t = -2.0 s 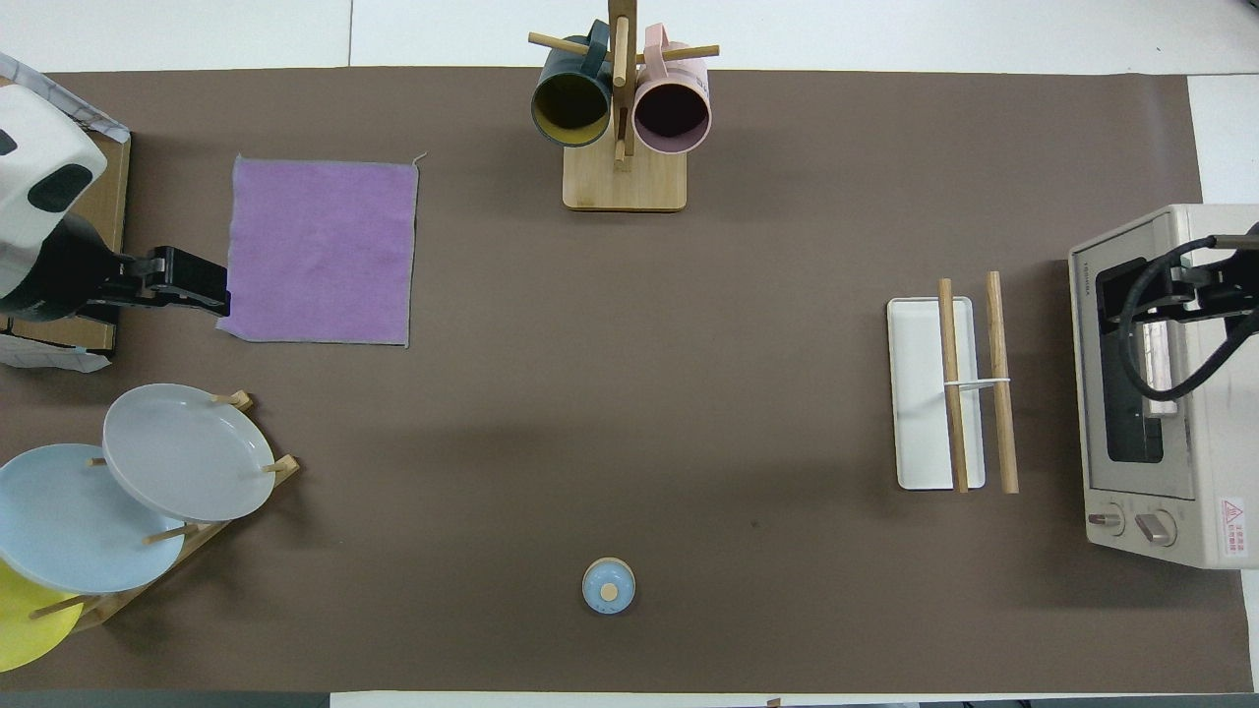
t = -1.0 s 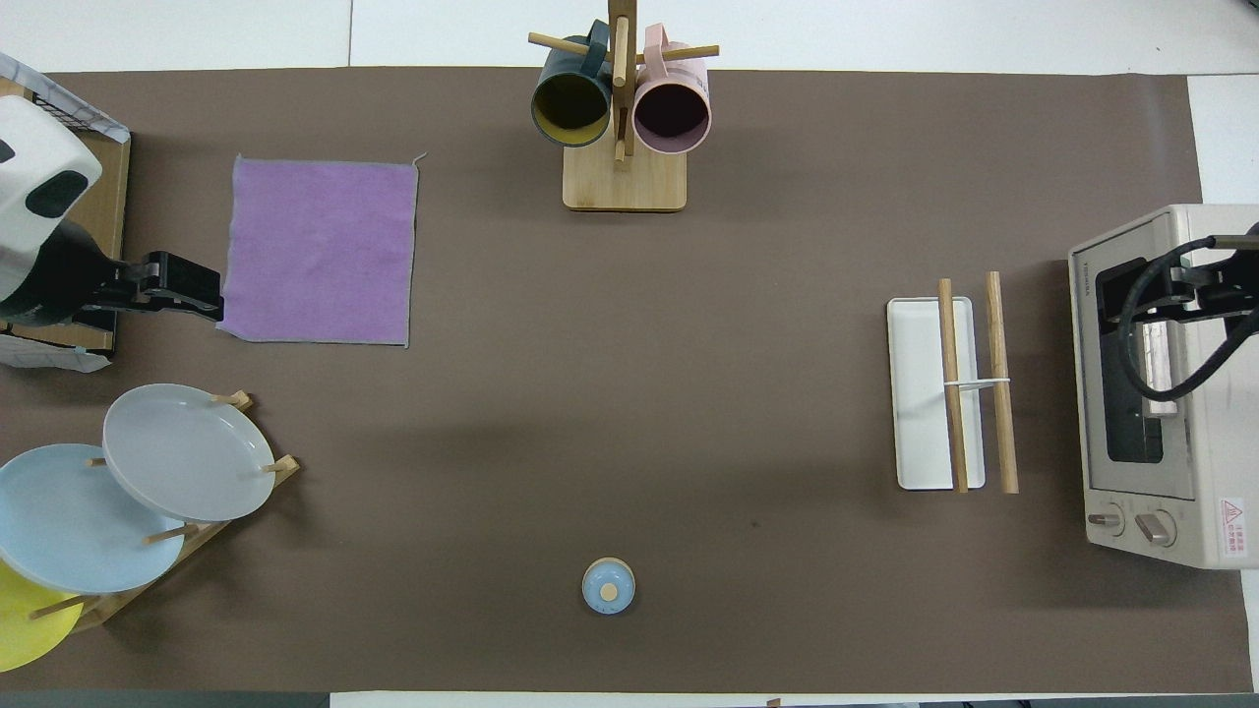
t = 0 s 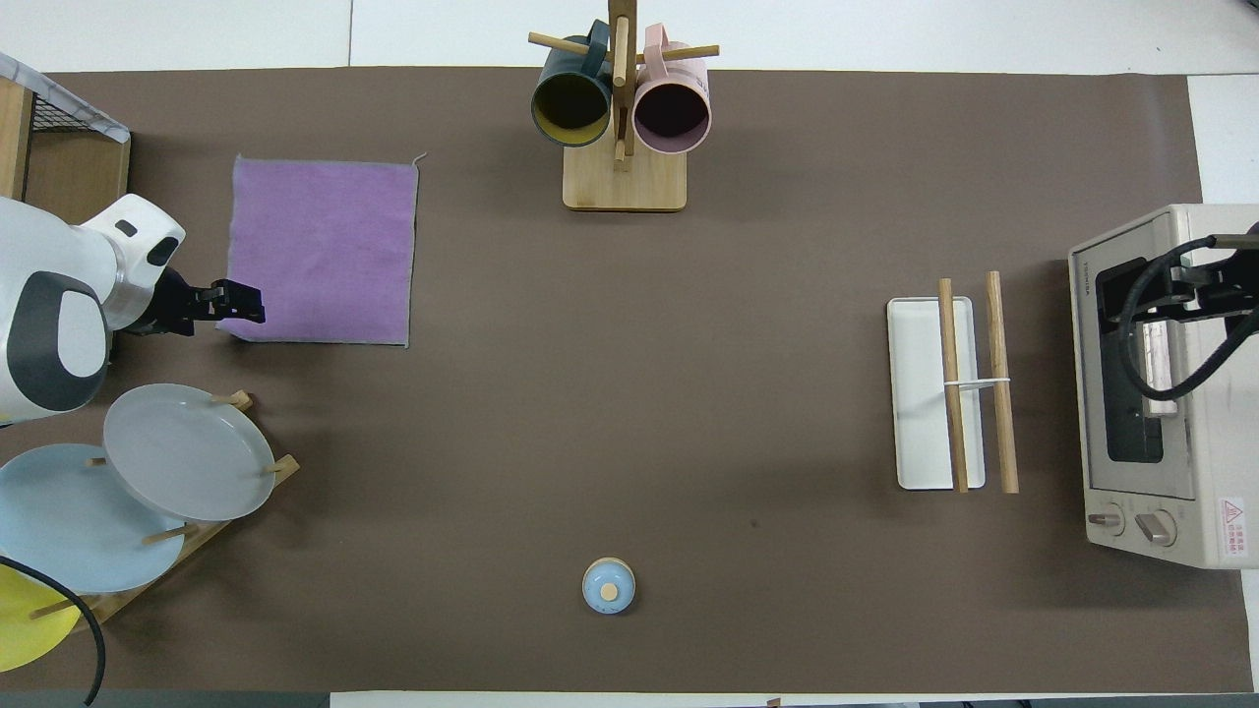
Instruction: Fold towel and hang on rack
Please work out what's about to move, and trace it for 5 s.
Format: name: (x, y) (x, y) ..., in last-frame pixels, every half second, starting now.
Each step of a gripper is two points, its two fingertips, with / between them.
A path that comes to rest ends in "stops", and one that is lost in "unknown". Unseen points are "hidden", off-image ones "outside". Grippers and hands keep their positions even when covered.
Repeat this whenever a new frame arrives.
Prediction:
purple and grey towel: (321, 252) (321, 252) (321, 252) (321, 252) (321, 252) (322, 251) (325, 250) (353, 260) (388, 273) stops
robot's left gripper: (257, 314)/(193, 327) (259, 316)/(204, 332) (259, 317)/(215, 332) (254, 317)/(221, 327) (245, 317)/(222, 325) (234, 321)/(233, 321) (235, 305)/(234, 305) (408, 339)/(407, 338) (424, 356)/(398, 342) (400, 323)/(329, 310) (366, 305)/(305, 309)

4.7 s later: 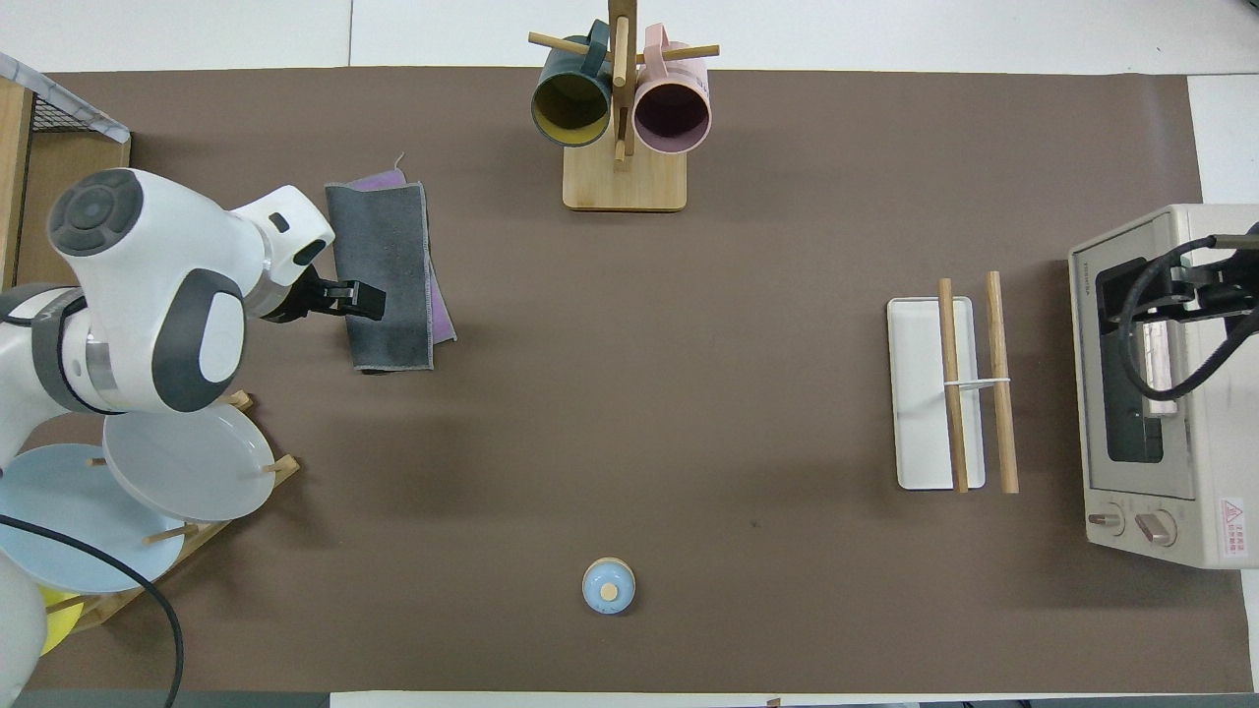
purple and grey towel: (388, 273) (388, 273) (388, 273) (388, 273) (388, 273) (388, 273) (388, 273) (386, 273) (383, 266) (383, 263) (407, 295)
robot's left gripper: (374, 309)/(306, 307) (380, 310)/(321, 316) (385, 316)/(328, 322) (385, 316)/(334, 322) (384, 317)/(336, 323) (387, 322)/(348, 328) (386, 324)/(351, 328) (371, 326)/(368, 326) (368, 313)/(365, 314) (367, 282)/(365, 284) (409, 279)/(407, 282)
robot's right gripper: (1236, 320)/(1116, 317) (1236, 320)/(1116, 317) (1236, 320)/(1116, 317) (1236, 320)/(1116, 317) (1237, 320)/(1117, 317) (1233, 322)/(1113, 319) (1230, 333)/(1110, 331) (1211, 356)/(1095, 355) (1161, 382)/(1055, 369) (1100, 406)/(1002, 373) (985, 399)/(921, 322)

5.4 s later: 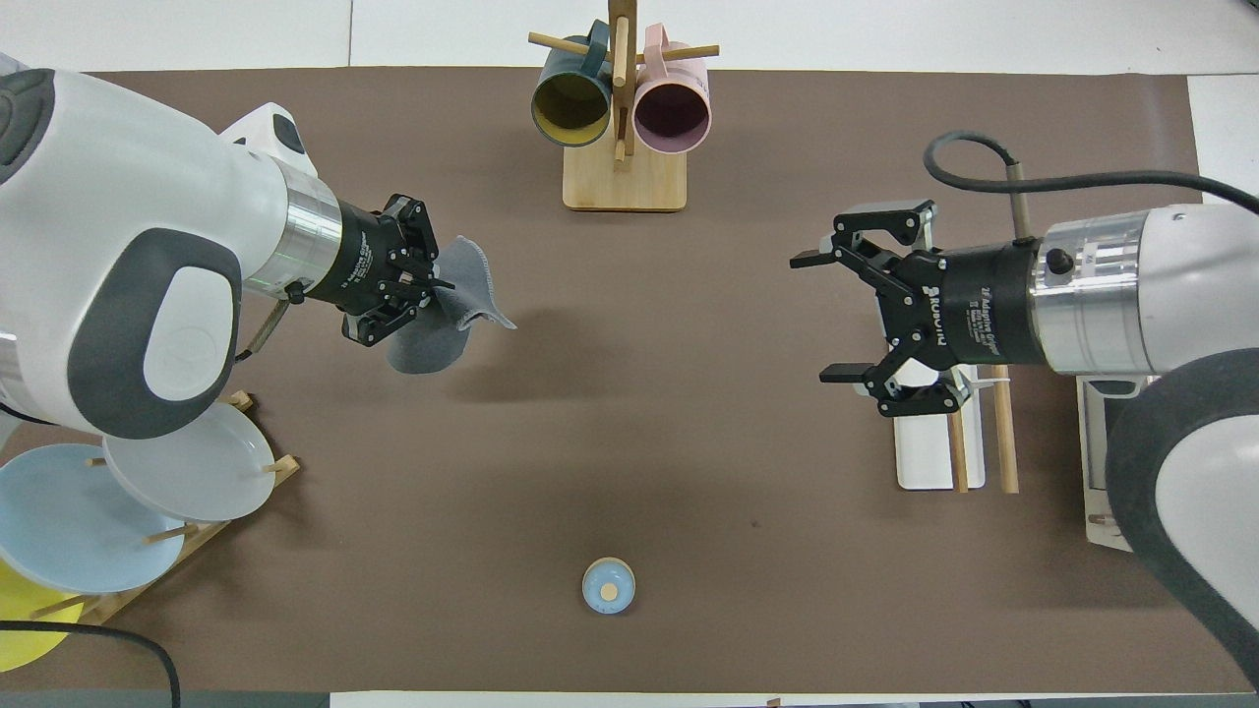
purple and grey towel: (443, 309) (526, 347) (585, 362) (592, 361) (592, 361) (593, 359) (685, 400) (907, 395) (978, 392) (995, 397) (997, 401)
robot's left gripper: (453, 288)/(452, 291) (539, 317)/(539, 320) (584, 326)/(585, 330) (602, 329)/(603, 333) (602, 329)/(603, 333) (602, 323)/(606, 340) (582, 276)/(598, 379) (490, 238)/(477, 339) (363, 243)/(317, 325) (295, 273)/(215, 320) (229, 307)/(127, 325)
robot's right gripper: (819, 364)/(793, 260) (695, 349)/(695, 237) (648, 358)/(646, 255) (626, 355)/(622, 266) (611, 311)/(610, 302) (610, 308)/(610, 305) (675, 362)/(673, 360) (898, 358)/(896, 356) (1051, 361)/(1050, 360) (1078, 377)/(1076, 376) (1089, 390)/(1087, 389)

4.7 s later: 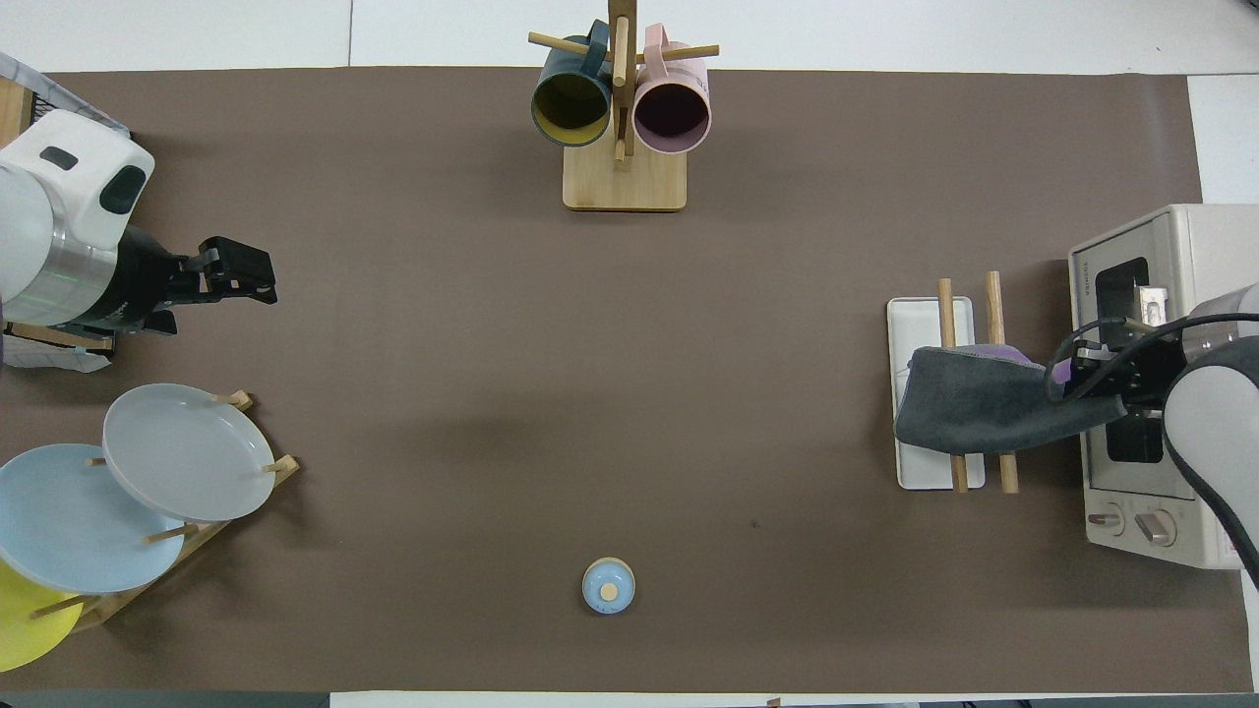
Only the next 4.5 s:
purple and grey towel: (995, 399) (999, 402) (977, 404) (962, 405) stops
robot's left gripper: (266, 290)/(174, 320) (194, 322)/(86, 333) (190, 347)/(81, 351) (216, 341)/(108, 341) (220, 338)/(114, 340) (218, 338)/(111, 340) (216, 339)/(109, 340) stops
robot's right gripper: (1078, 388)/(1076, 387) (1101, 387)/(1096, 386) (1150, 373)/(1082, 366) (1235, 346)/(1128, 346) (1236, 321)/(1124, 327) (1254, 289)/(1137, 297) (1250, 291)/(1133, 299) (1224, 297)/(1111, 301) stops

